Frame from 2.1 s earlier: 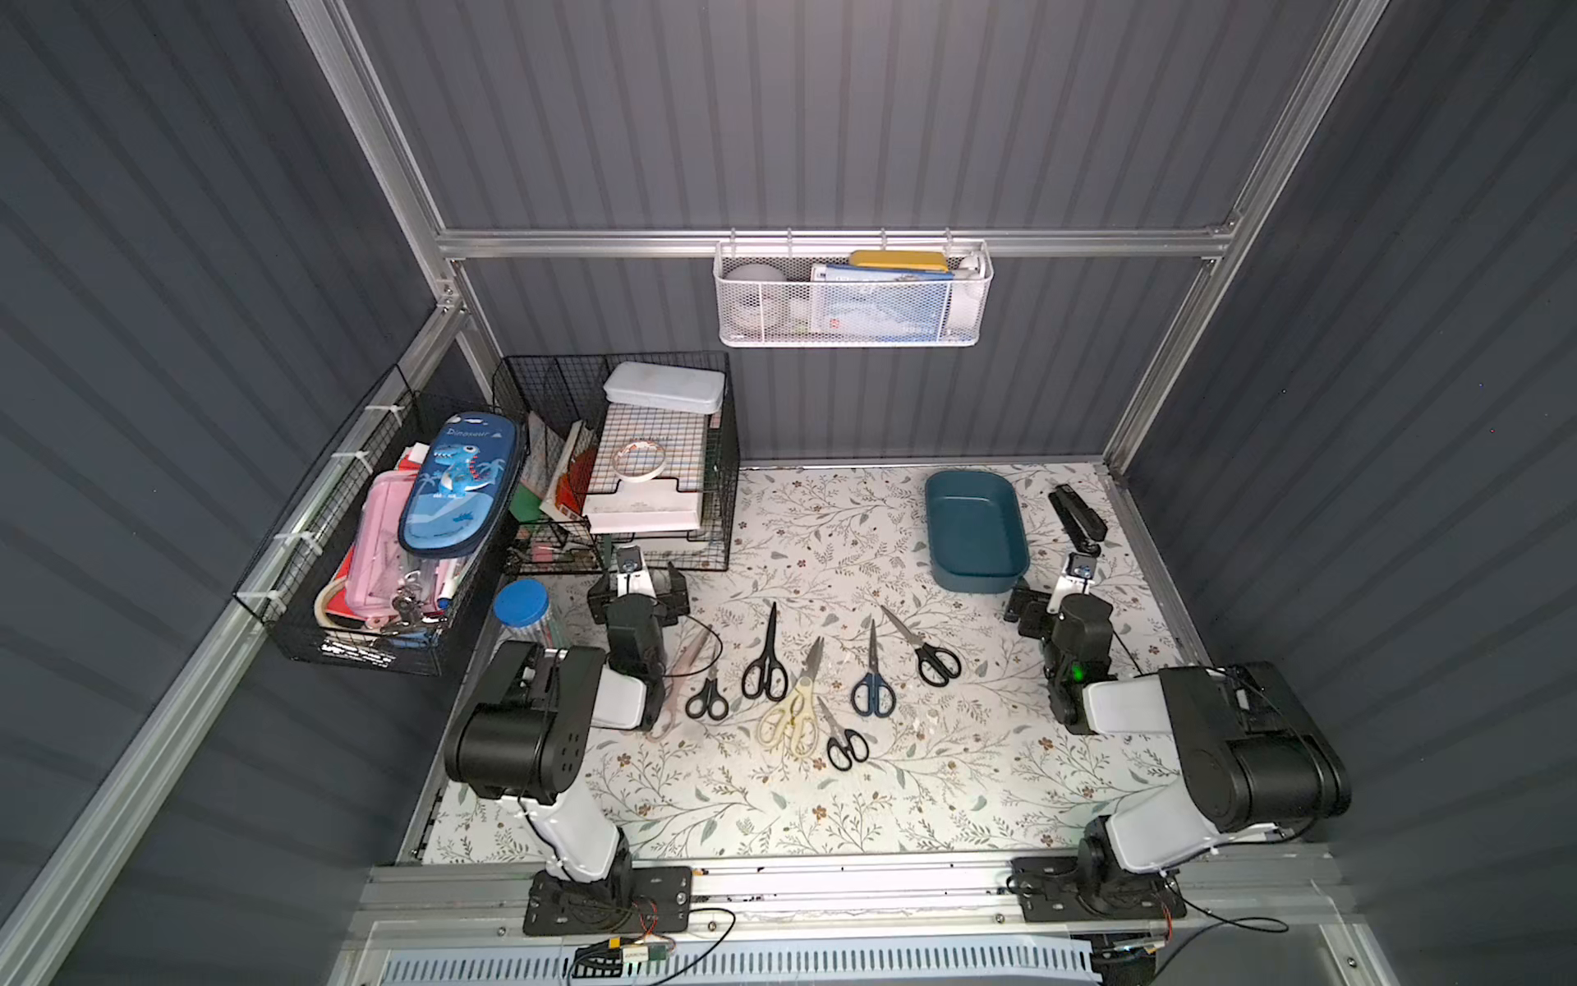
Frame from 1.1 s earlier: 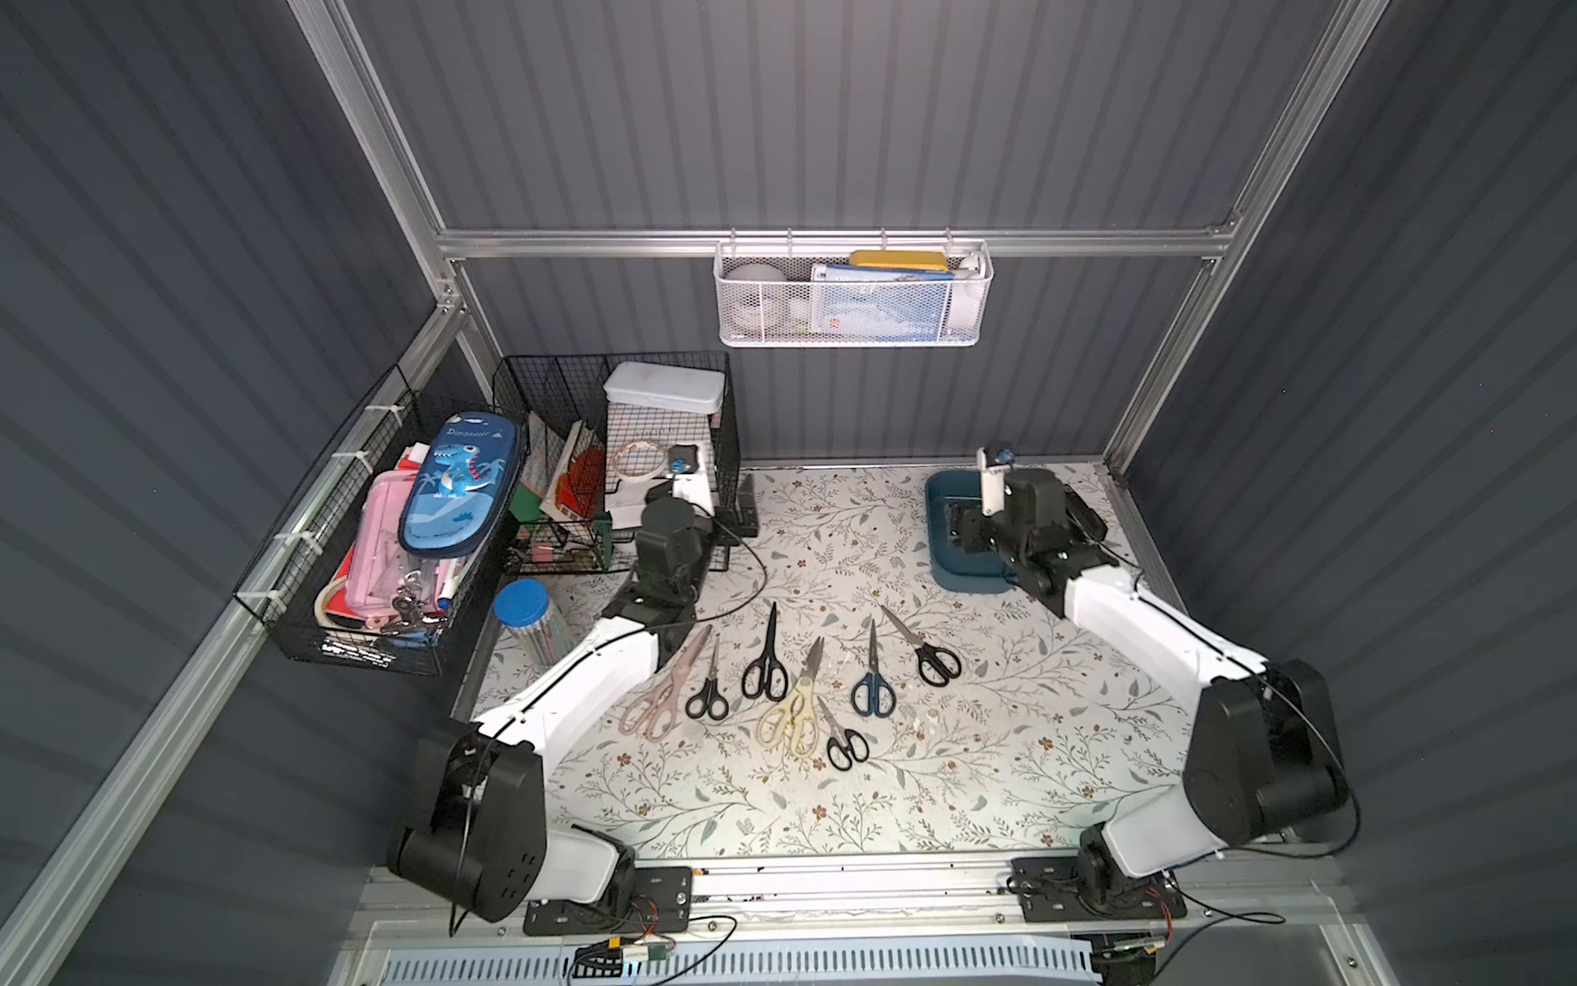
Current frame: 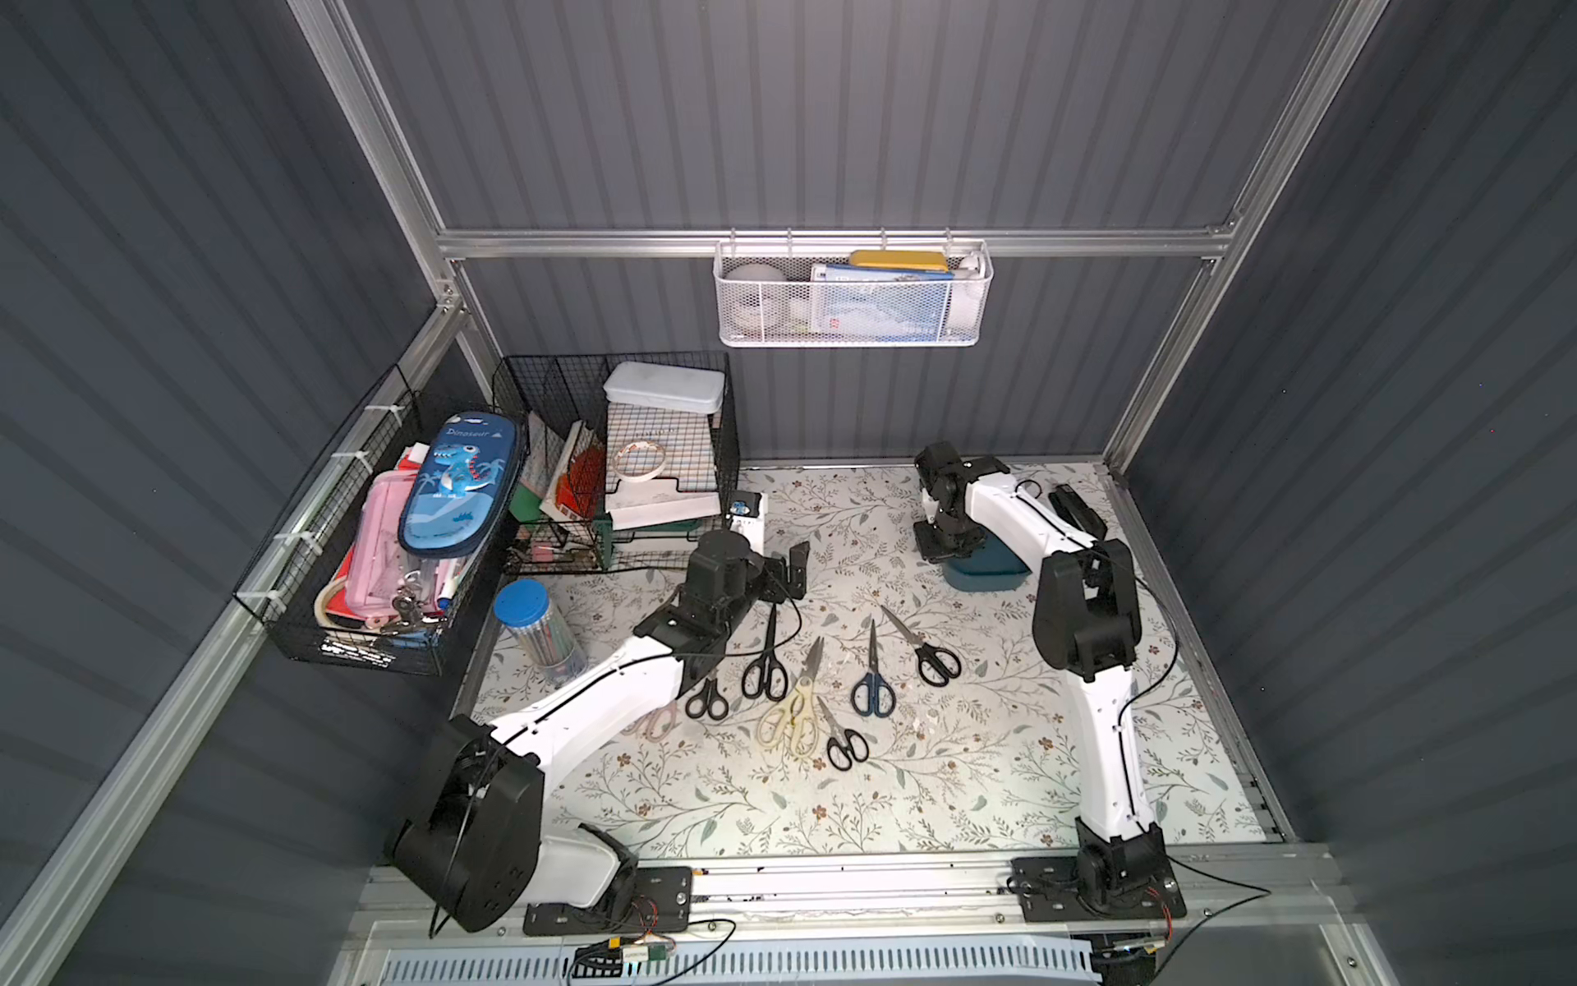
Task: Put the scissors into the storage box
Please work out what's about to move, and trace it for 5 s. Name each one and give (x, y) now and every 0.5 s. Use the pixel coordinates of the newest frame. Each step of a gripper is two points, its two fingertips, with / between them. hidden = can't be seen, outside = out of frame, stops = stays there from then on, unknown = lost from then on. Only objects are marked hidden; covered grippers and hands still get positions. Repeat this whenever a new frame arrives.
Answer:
teal storage box: (981, 530) (1013, 592) (988, 624) (986, 635) stops
black-handled steel scissors: (924, 648) (924, 648) (909, 651) (895, 653) (894, 653) (894, 653) (894, 653) (894, 653) (897, 639) (937, 590) (982, 643)
left gripper: (747, 537)/(808, 542) (729, 557)/(786, 560) (705, 631)/(756, 636) (707, 636)/(761, 641) (707, 636)/(761, 641) (723, 640)/(775, 651) (752, 648)/(802, 669) (752, 646)/(801, 665) (753, 639)/(802, 658) (769, 612)/(822, 628) (795, 611)/(856, 629)
right gripper: (926, 555)/(944, 555) (954, 621)/(971, 619) (931, 683)/(949, 678) (929, 687)/(946, 682) (934, 690)/(951, 685) (904, 669)/(940, 666) (881, 675)/(916, 673) (882, 673)/(908, 670) (890, 662)/(907, 659) (934, 618)/(951, 615) (976, 670)/(995, 668)

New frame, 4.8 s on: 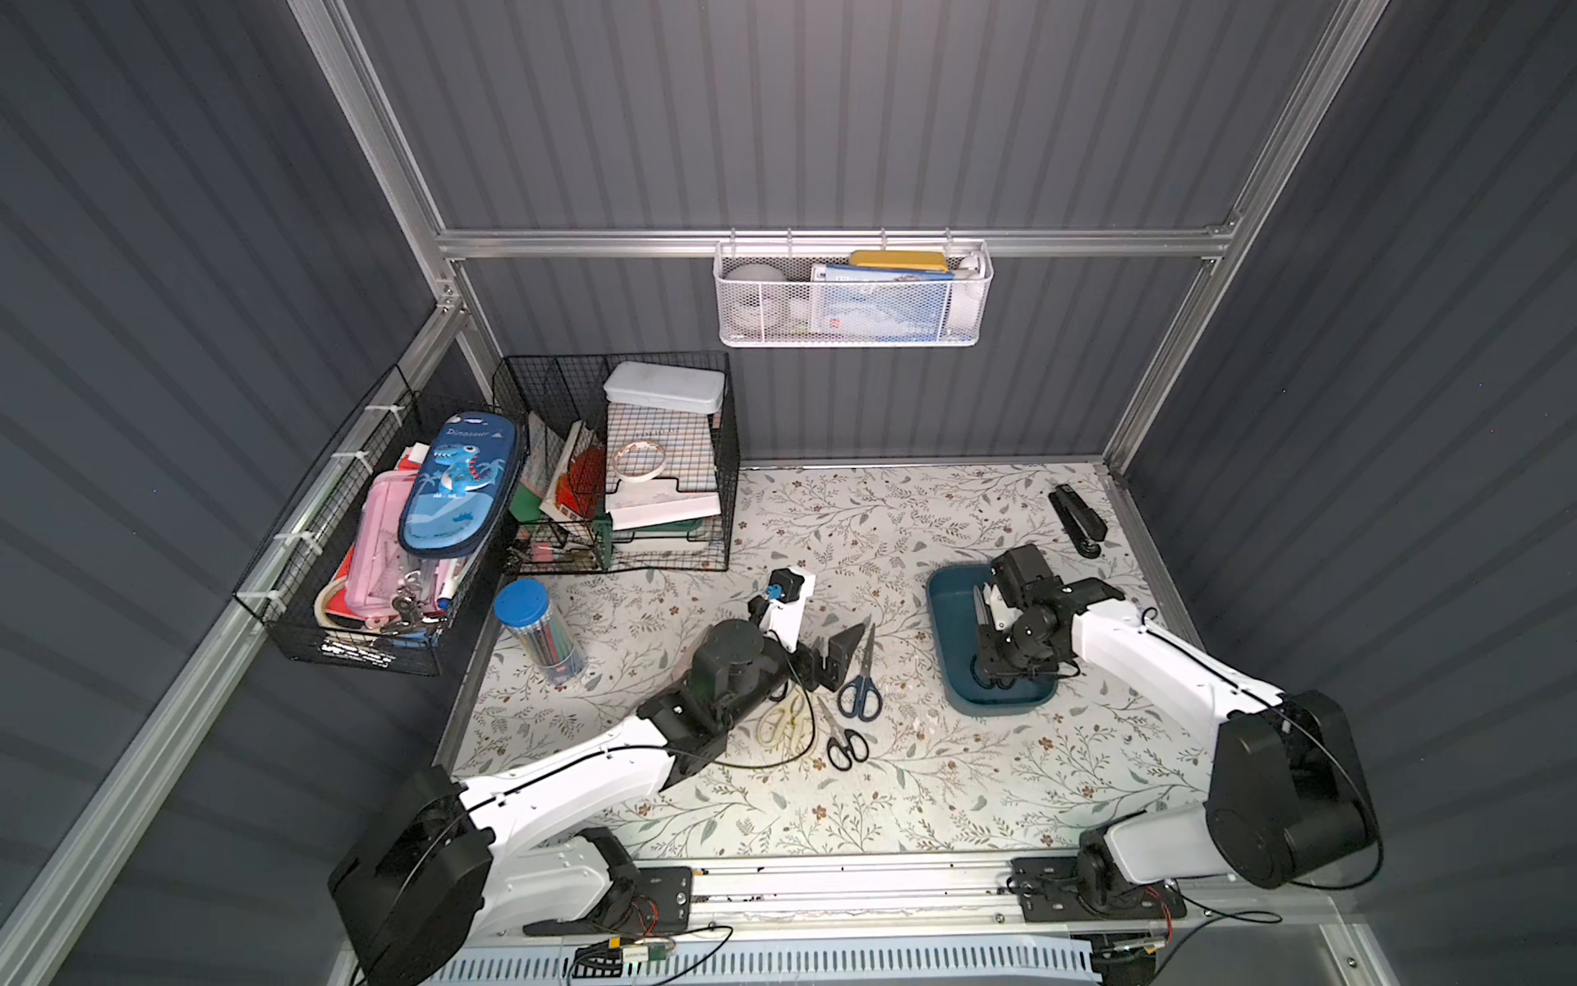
blue-handled scissors: (862, 678) (862, 678) (862, 678) (862, 678) (862, 678) (865, 683) (867, 683) (865, 681) (876, 667) (985, 599) (1007, 631)
left gripper: (806, 604)/(867, 624) (774, 624)/(833, 638) (747, 648)/(801, 663) (750, 650)/(803, 665) (750, 649)/(803, 664) (749, 649)/(803, 664) (751, 652)/(803, 667) (752, 653)/(803, 668) (754, 653)/(803, 670) (793, 609)/(852, 627) (816, 617)/(875, 642)
right gripper: (983, 673)/(1000, 670) (961, 666)/(986, 663) (963, 648)/(1000, 646) (881, 671)/(916, 669) (842, 683)/(879, 682) (844, 692)/(879, 692) (850, 699)/(878, 699) (853, 696)/(873, 696) (864, 688)/(884, 686) (973, 626)/(993, 623) (997, 652)/(1017, 649)

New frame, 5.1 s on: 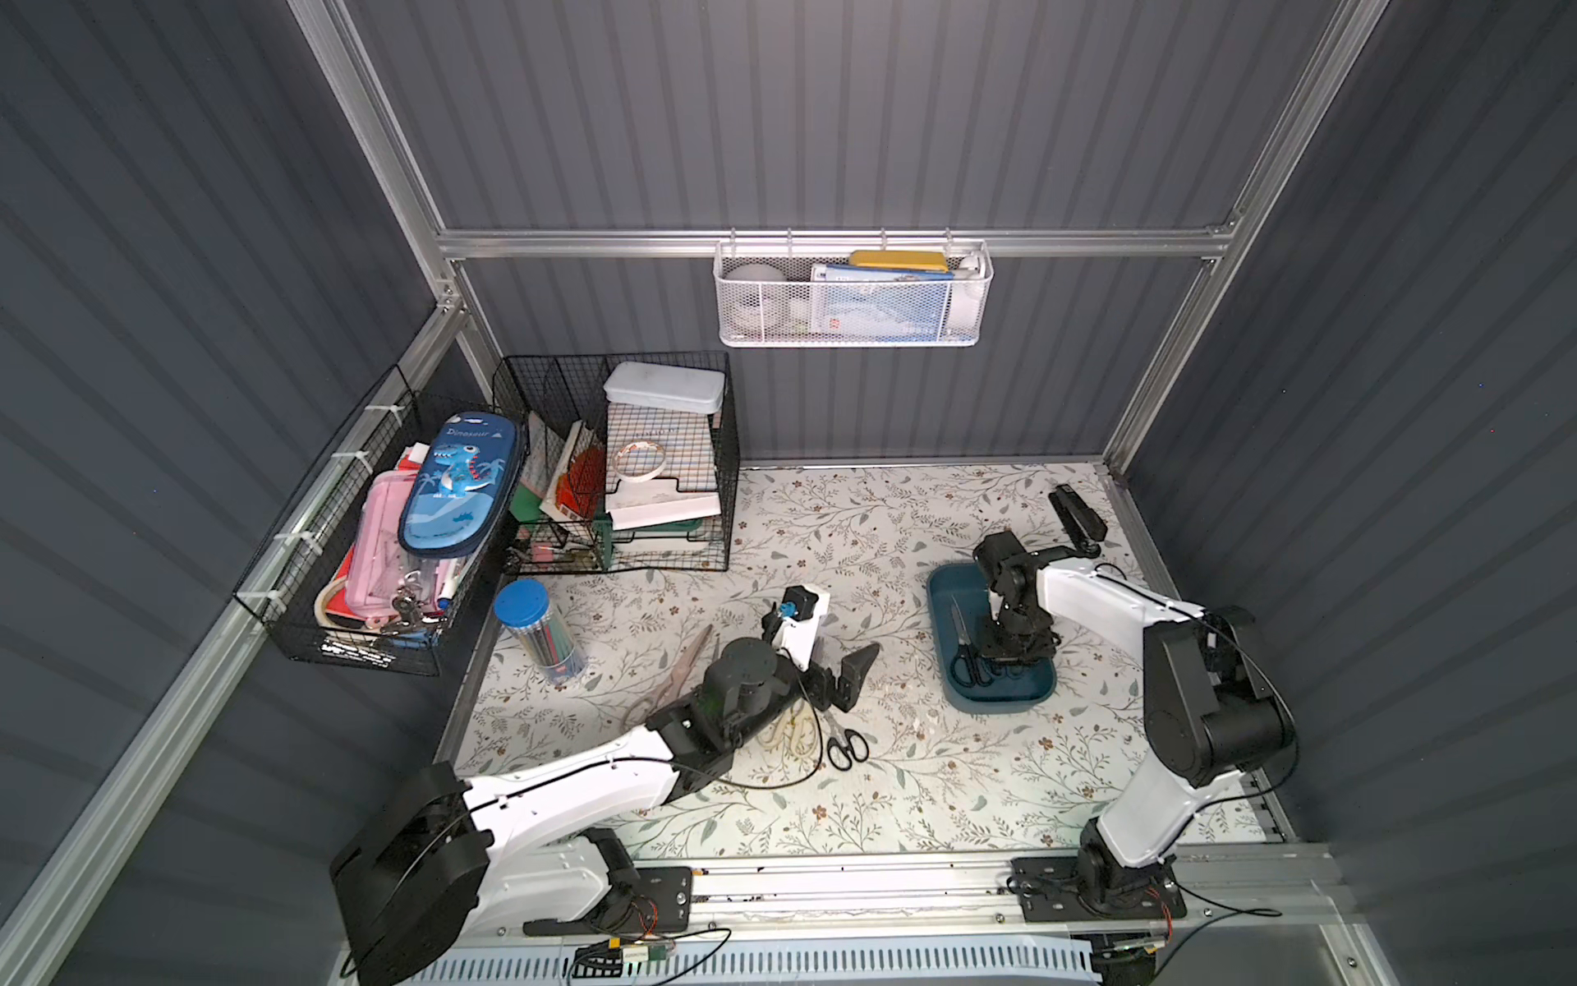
teal storage box: (991, 636) (991, 629) (991, 629) (991, 629) (991, 629) (991, 629) (991, 629) (991, 629) (991, 629) (964, 633) (907, 642)
black-handled steel scissors: (971, 646) (968, 641) (968, 641) (968, 641) (968, 641) (968, 641) (968, 641) (968, 641) (968, 641) (942, 645) (885, 654)
blue-handled scissors: (1010, 638) (1008, 634) (1008, 636) (1008, 636) (1008, 636) (1008, 636) (1008, 636) (1008, 636) (1008, 636) (981, 642) (922, 654)
small black-handled scissors: (840, 737) (840, 737) (840, 737) (840, 737) (840, 737) (840, 736) (845, 713) (886, 634) (974, 618) (935, 634) (875, 640)
left gripper: (821, 619)/(880, 646) (766, 626)/(823, 641) (747, 634)/(803, 646) (736, 647)/(790, 657) (732, 648)/(786, 658) (731, 648)/(785, 658) (730, 642)/(783, 652) (750, 624)/(807, 634) (772, 620)/(830, 632) (741, 642)/(797, 655) (744, 656)/(798, 671)
right gripper: (1000, 658)/(1020, 656) (1000, 646)/(1030, 643) (995, 636)/(1032, 634) (856, 703)/(891, 697) (831, 751)/(864, 741) (831, 755)/(856, 745) (838, 729)/(857, 722) (881, 651)/(900, 646) (967, 638)/(987, 633) (922, 657)/(944, 652) (865, 675)/(885, 670)

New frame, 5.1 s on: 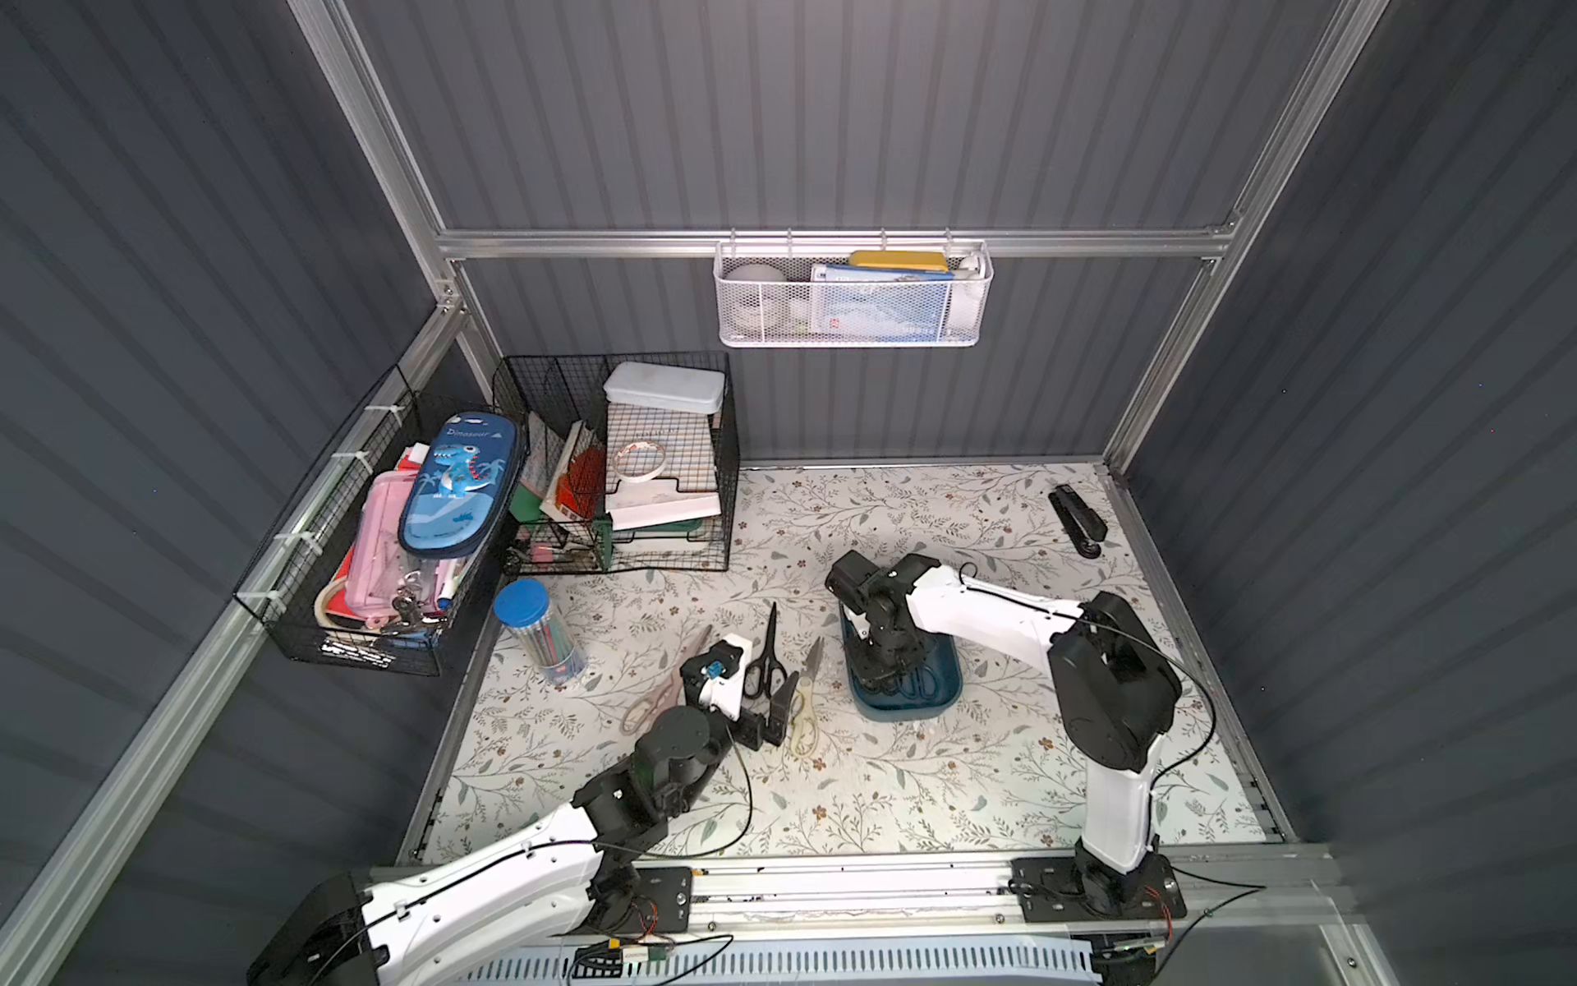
cream-handled scissors: (796, 703) (796, 703) (796, 703) (796, 703) (796, 703) (796, 703) (796, 703) (796, 703) (841, 610) (888, 586) (904, 622)
left gripper: (744, 658)/(798, 673) (749, 655)/(802, 669) (770, 655)/(815, 667) (804, 657)/(837, 666) (795, 706)/(831, 711) (782, 726)/(817, 736) (786, 727)/(813, 735) (790, 727)/(809, 733) (834, 629)/(852, 632) (880, 600)/(897, 603) (894, 626)/(911, 628)
right gripper: (857, 678)/(877, 673) (856, 657)/(886, 652) (874, 661)/(899, 645) (910, 686)/(917, 648) (910, 724)/(942, 694) (902, 741)/(944, 709) (904, 740)/(946, 708) (906, 735)/(948, 705) (923, 721)/(972, 699) (942, 709)/(997, 693) (946, 708)/(1000, 693)

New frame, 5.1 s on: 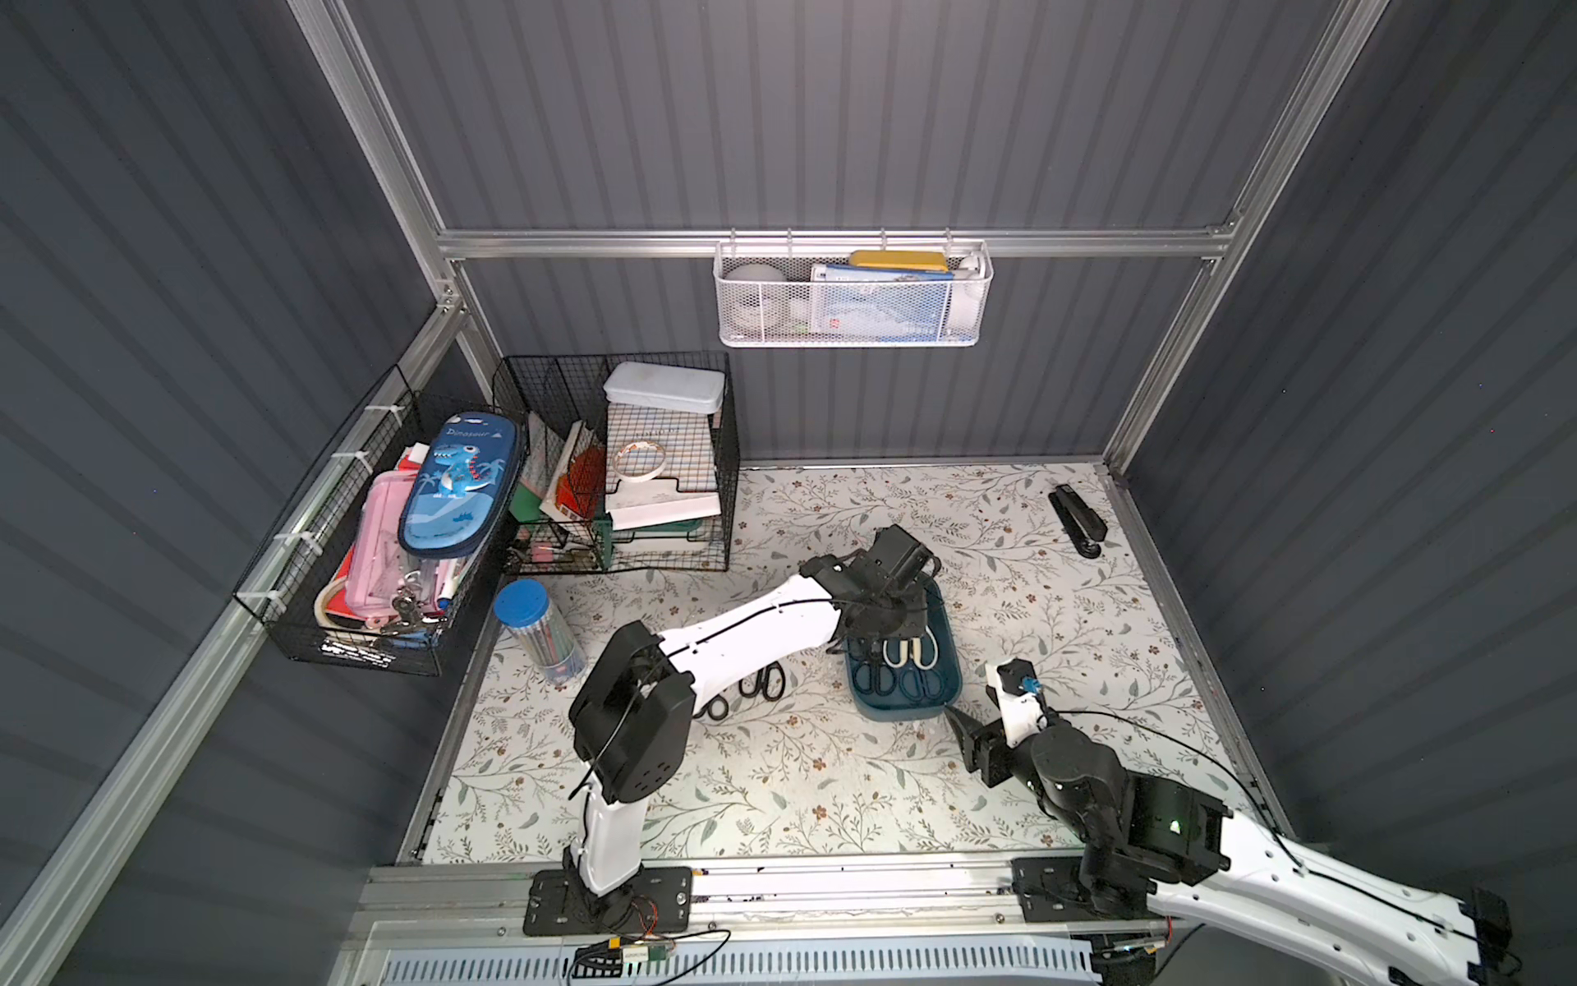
cream-handled scissors: (907, 629) (913, 626) (914, 626) (911, 629) (908, 635) (910, 649) (913, 664) stops
left gripper: (897, 631)/(914, 634) (903, 618)/(920, 620) (905, 610)/(922, 612) (905, 614)/(923, 617) (902, 619)/(920, 621) (896, 624)/(923, 627) (880, 614)/(917, 616) (830, 595)/(864, 596) (742, 662)/(776, 664) (749, 673)/(781, 673) (753, 675)/(781, 675)
right gripper: (946, 707)/(1000, 693) (946, 707)/(1000, 693) (946, 707)/(1000, 693) (945, 707)/(999, 693) (941, 709)/(995, 693) (938, 711)/(991, 694) (935, 714)/(987, 696) (920, 726)/(970, 704) (876, 762)/(921, 730) (884, 764)/(928, 733) (890, 757)/(935, 728)

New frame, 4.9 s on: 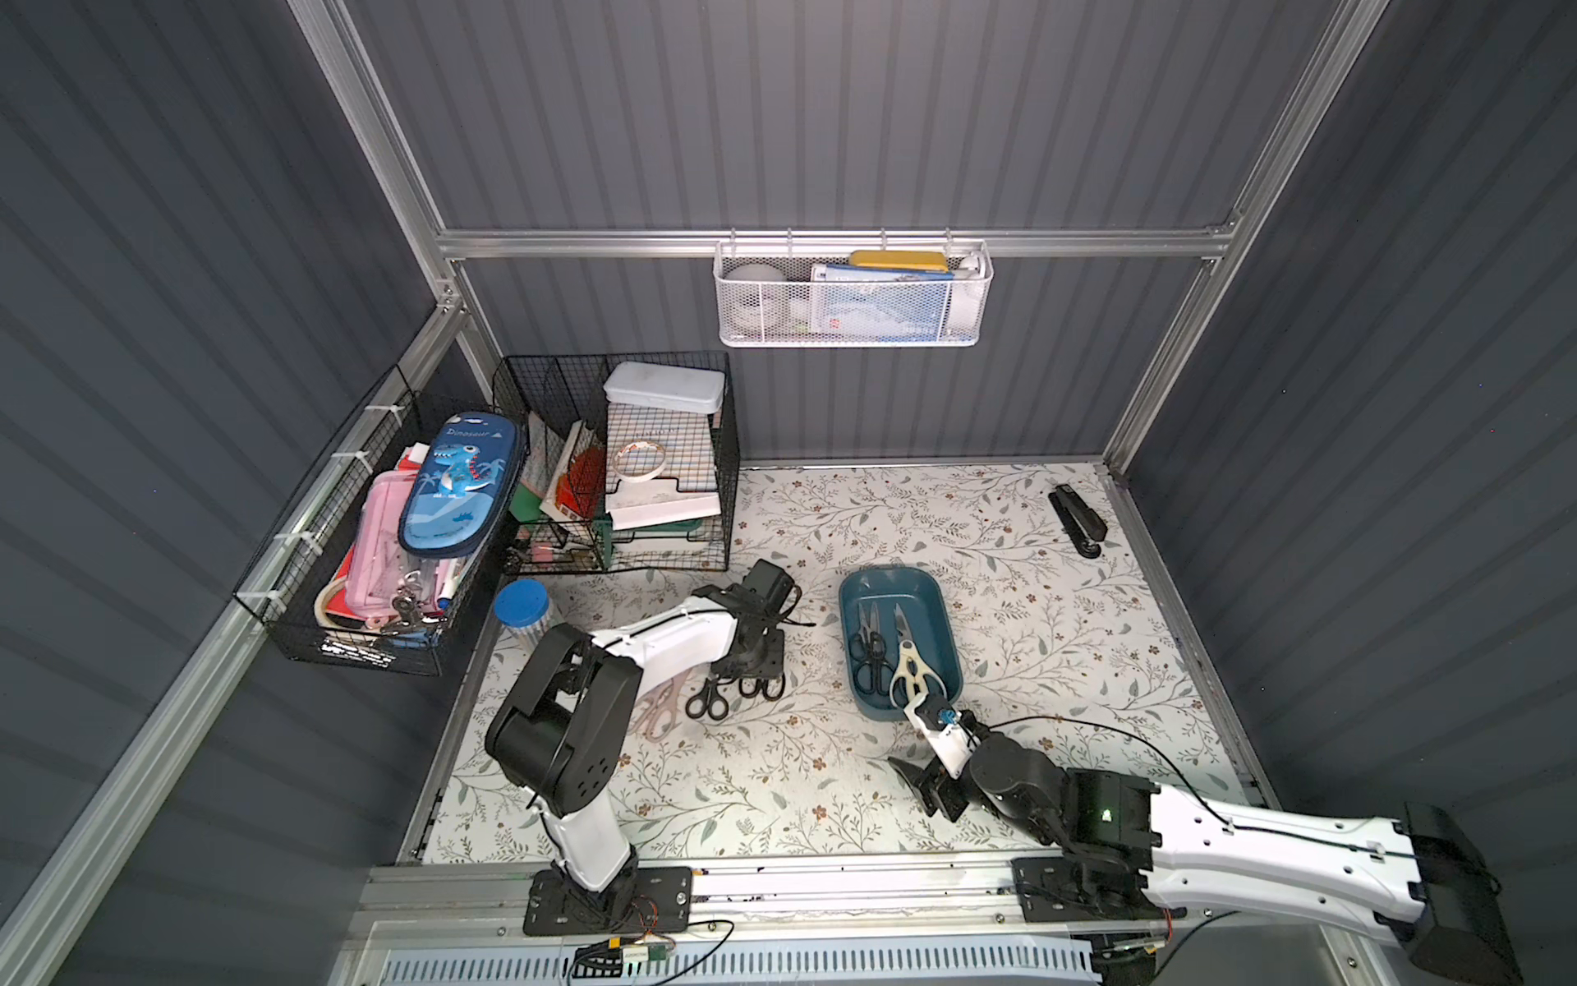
large all-black scissors: (766, 658) (770, 653) (771, 653) (774, 651) (779, 632) (816, 613) (879, 635) (897, 651) stops
left gripper: (752, 675)/(781, 675) (759, 674)/(782, 674) (764, 675)/(784, 675) (766, 678)/(786, 678) (772, 659)/(792, 659) (810, 640)/(830, 641) (871, 661)/(891, 664) (884, 673)/(907, 676) (865, 661)/(902, 665) (790, 617)/(824, 614) (697, 680)/(732, 678)
right gripper: (890, 759)/(934, 730) (892, 752)/(936, 725) (892, 752)/(936, 725) (892, 752)/(936, 725) (914, 730)/(964, 708) (954, 703)/(1013, 691) (974, 698)/(1033, 693) (968, 698)/(1027, 693) (960, 703)/(1017, 694) (920, 719)/(972, 701) (823, 737)/(867, 705)

